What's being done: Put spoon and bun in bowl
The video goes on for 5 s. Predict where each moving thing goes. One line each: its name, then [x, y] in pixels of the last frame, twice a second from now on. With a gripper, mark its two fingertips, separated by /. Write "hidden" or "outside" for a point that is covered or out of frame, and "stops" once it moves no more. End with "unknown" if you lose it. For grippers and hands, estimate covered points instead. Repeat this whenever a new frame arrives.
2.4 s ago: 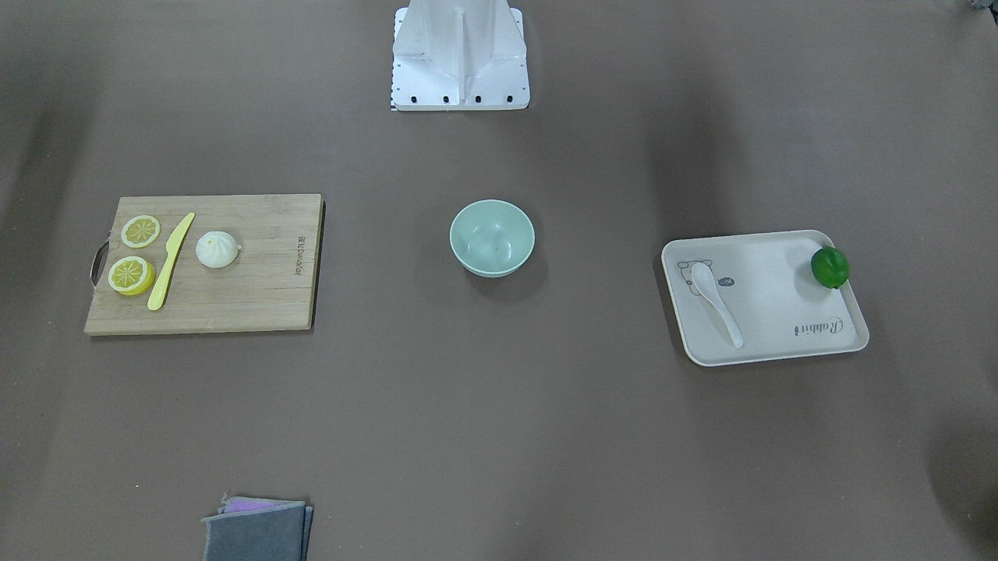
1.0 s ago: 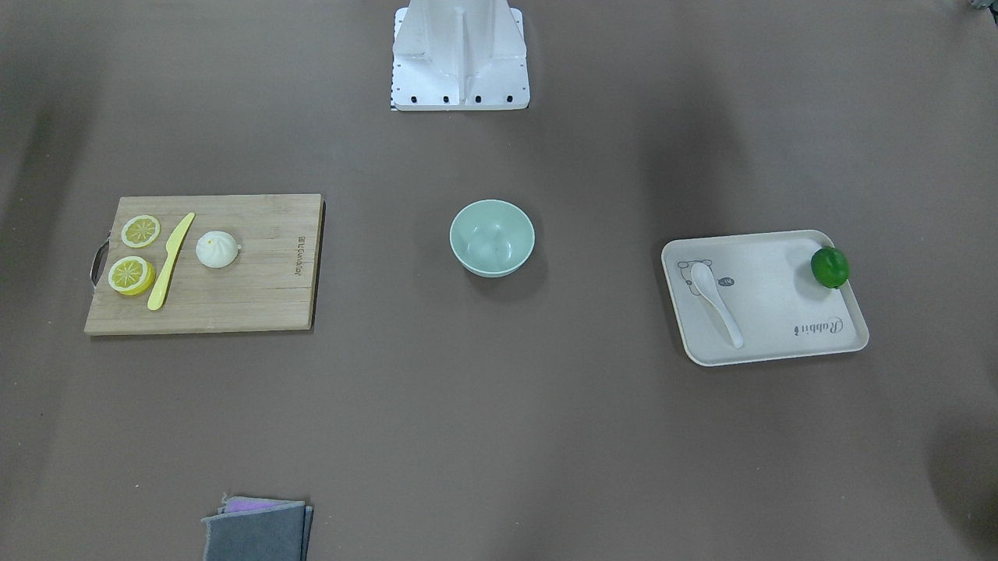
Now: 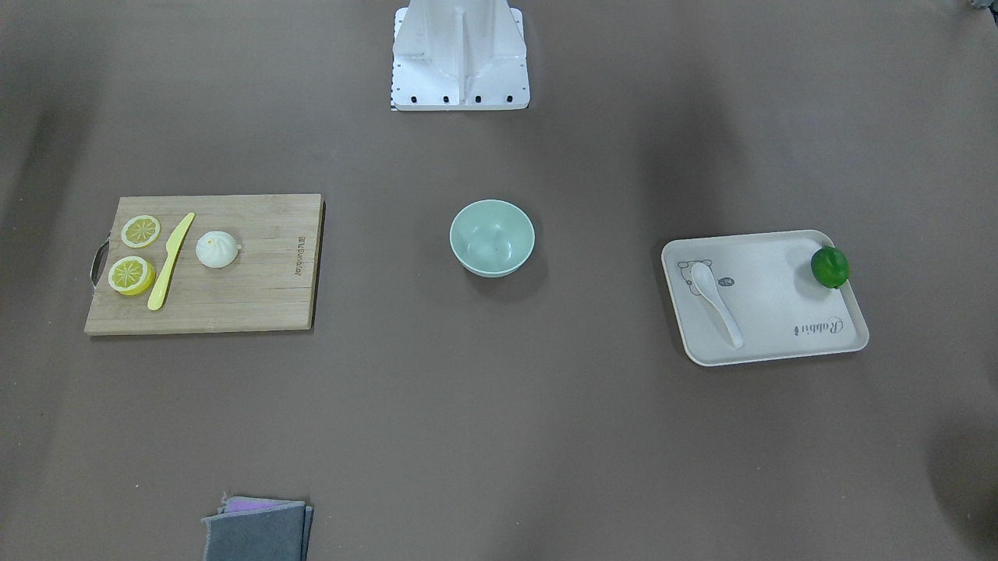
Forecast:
white ceramic spoon: [714, 299] [714, 299] [714, 299] [714, 299] [714, 299] [714, 299] [714, 299] [670, 292] [577, 278] [540, 268] [512, 259]
robot's left gripper: outside outside/[967, 167] [860, 237]/[806, 240] [786, 286]/[739, 291] [767, 305]/[726, 308] [741, 308]/[706, 311] [723, 307]/[708, 309] [704, 305]/[693, 305] [587, 289]/[576, 290] [516, 264]/[505, 264] [520, 252]/[480, 254]
robot's right gripper: outside outside [79, 204]/[19, 213] [138, 215]/[79, 222] [145, 215]/[86, 223] [145, 216]/[86, 224] [145, 216]/[86, 224] [145, 217]/[85, 225] [161, 219]/[102, 226] [181, 219]/[123, 225] [199, 223]/[141, 229]

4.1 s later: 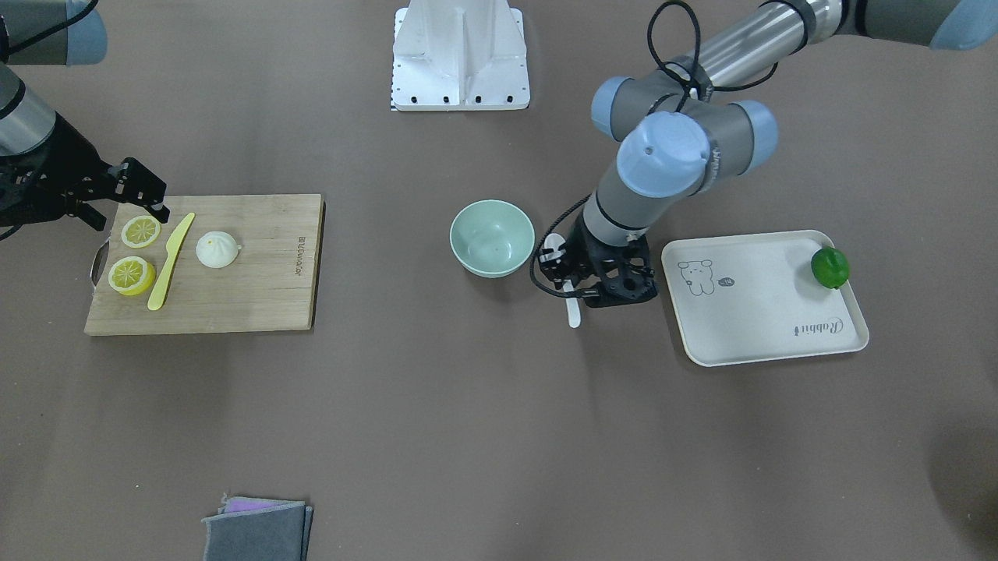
white ceramic spoon: [563, 276] [536, 267] [508, 258] [496, 254] stops
white steamed bun: [217, 249] [217, 249] [217, 249] [230, 247] [254, 244] [278, 240] [341, 225] [433, 216] [488, 223] [487, 229] [487, 232]
robot's left gripper: [569, 283]/[558, 284] [513, 262]/[502, 262] [522, 251]/[477, 253] [537, 253]/[481, 254] [545, 255]/[489, 257] [582, 255]/[526, 256] [728, 245]/[670, 237] [788, 245]/[729, 236] [791, 246]/[732, 237] [835, 250]/[774, 242] [978, 243]/[908, 228]
robot's right gripper: [165, 219]/[106, 226] [183, 219]/[125, 225] [204, 225]/[146, 231] [231, 234]/[179, 241] [240, 242]/[208, 247] [254, 237]/[241, 239] [377, 209]/[367, 210] [482, 212]/[472, 212] [507, 215]/[473, 214] [382, 223]/[324, 222] [115, 254]/[44, 263]

